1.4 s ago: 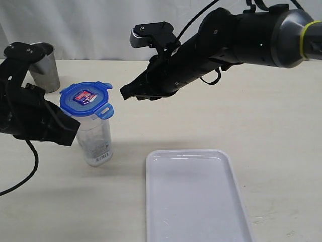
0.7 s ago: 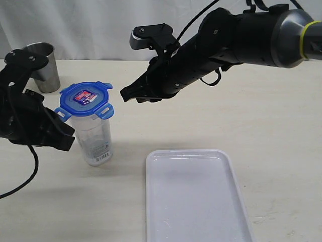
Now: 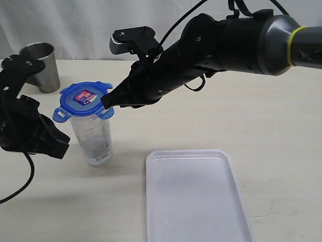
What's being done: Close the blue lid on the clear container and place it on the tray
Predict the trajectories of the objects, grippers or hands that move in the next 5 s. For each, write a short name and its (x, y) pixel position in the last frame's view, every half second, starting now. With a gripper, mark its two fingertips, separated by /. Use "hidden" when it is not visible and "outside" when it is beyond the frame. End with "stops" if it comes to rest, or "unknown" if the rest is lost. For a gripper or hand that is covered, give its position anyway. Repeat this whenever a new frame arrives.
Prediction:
left gripper: (66, 148)/(68, 138) (50, 142)/(54, 127) (34, 137)/(39, 117) (21, 132)/(27, 108) (21, 132)/(27, 108) (21, 132)/(27, 108) (21, 132)/(27, 108) (21, 132)/(27, 108) (22, 134)/(27, 109) (39, 140)/(35, 128) (58, 145)/(43, 132)
right gripper: (106, 108)/(102, 99) (103, 107)/(99, 99) (101, 107)/(96, 98) (98, 108)/(93, 99) (94, 118)/(89, 109) (92, 117)/(87, 107) (85, 128)/(80, 118) (88, 128)/(82, 117) (85, 130)/(79, 119) (104, 115)/(97, 104) (109, 110)/(102, 99)

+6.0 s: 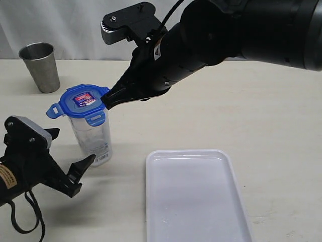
clear container with blue lid: (90, 124) (90, 124) (90, 124) (90, 124) (90, 123) (90, 123) (90, 123) (102, 125) (117, 129) (115, 129) (113, 130)
left gripper: (95, 156)/(59, 130) (103, 149)/(66, 125) (111, 143)/(73, 120) (112, 138)/(74, 117) (113, 134)/(75, 114) (112, 133)/(76, 114) (112, 132)/(76, 115) (122, 137)/(87, 118) (135, 144)/(101, 122) (135, 143)/(101, 122) (133, 142)/(99, 123)
right gripper: (108, 109)/(102, 98) (108, 109)/(102, 99) (109, 109)/(102, 99) (108, 110)/(102, 100) (108, 111)/(101, 101) (108, 111)/(101, 101) (107, 110)/(100, 100) (115, 108)/(106, 91) (125, 106)/(113, 81) (123, 113)/(109, 90) (116, 114)/(105, 89)

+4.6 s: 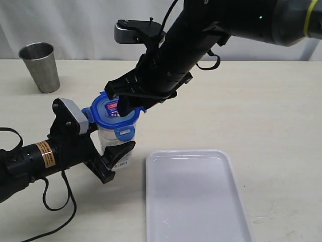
clear container with blue lid: (115, 129) (111, 129) (106, 128) (105, 128) (109, 129) (111, 129) (111, 129) (110, 129) (105, 128) (101, 128) (104, 136)
left gripper: (135, 143)/(101, 122) (132, 141)/(98, 122) (128, 138)/(93, 121) (127, 138)/(93, 121) (130, 139)/(96, 121) (132, 141)/(98, 122) (132, 141)/(98, 122) (131, 140)/(97, 121) (127, 139)/(93, 120) (121, 140)/(91, 118) (116, 151)/(95, 123)
right gripper: (122, 114)/(108, 92) (115, 113)/(104, 88) (110, 108)/(102, 81) (109, 106)/(103, 81) (108, 97)/(102, 82) (120, 117)/(109, 75) (144, 170)/(124, 59) (141, 172)/(117, 63) (136, 165)/(109, 59) (138, 171)/(123, 56) (142, 178)/(133, 51)

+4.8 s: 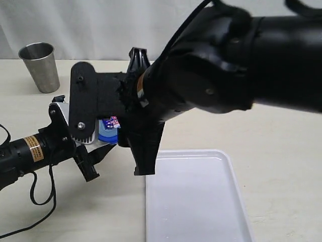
clear container with blue lid: (100, 130) (110, 146) (110, 148) (109, 152) (109, 157) (109, 158) (112, 162) (107, 130) stops
left gripper: (117, 142)/(92, 116) (114, 165)/(100, 134) (114, 166)/(100, 135) (111, 172)/(101, 138) (108, 178)/(102, 141) (107, 180)/(102, 142) (107, 184)/(103, 144) (124, 145)/(96, 112) (124, 143)/(94, 112) stops
right gripper: (144, 174)/(138, 49) (139, 184)/(127, 53) (140, 184)/(128, 62) (141, 185)/(130, 67) (142, 185)/(131, 71) (141, 185)/(131, 74) (145, 189)/(133, 81) (141, 161)/(137, 151) (130, 150)/(125, 141) (119, 140)/(113, 131) (117, 131)/(110, 123)

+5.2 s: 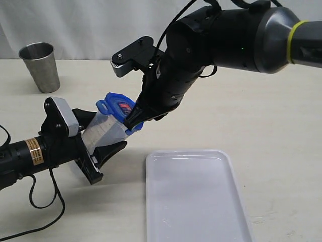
clear container with blue lid: (105, 134) (108, 131) (113, 132) (113, 132) (113, 132) (109, 134) (106, 138) (108, 136) (111, 134) (114, 132) (107, 136)
right gripper: (130, 130)/(124, 122) (126, 118)/(120, 107) (112, 103)/(105, 80) (112, 106)/(94, 92) (112, 109)/(82, 103) (103, 127)/(77, 125) (93, 146)/(84, 138) (96, 136)/(85, 124) (100, 125)/(86, 110) (103, 114)/(87, 96) (95, 125)/(76, 121)

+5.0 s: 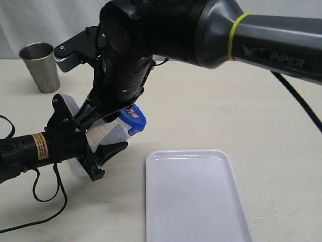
clear container with blue lid: (107, 136) (104, 135) (105, 135) (105, 136) (113, 130) (115, 128) (114, 128) (111, 132) (108, 136) (106, 139) (107, 141)
right gripper: (96, 125)/(76, 121) (86, 133)/(74, 128) (81, 140)/(71, 134) (81, 141)/(71, 135) (102, 105)/(77, 105) (107, 102)/(77, 102) (103, 116)/(75, 113) (104, 120)/(78, 119) (106, 121)/(84, 122) (104, 139)/(86, 138) (99, 169)/(85, 161)

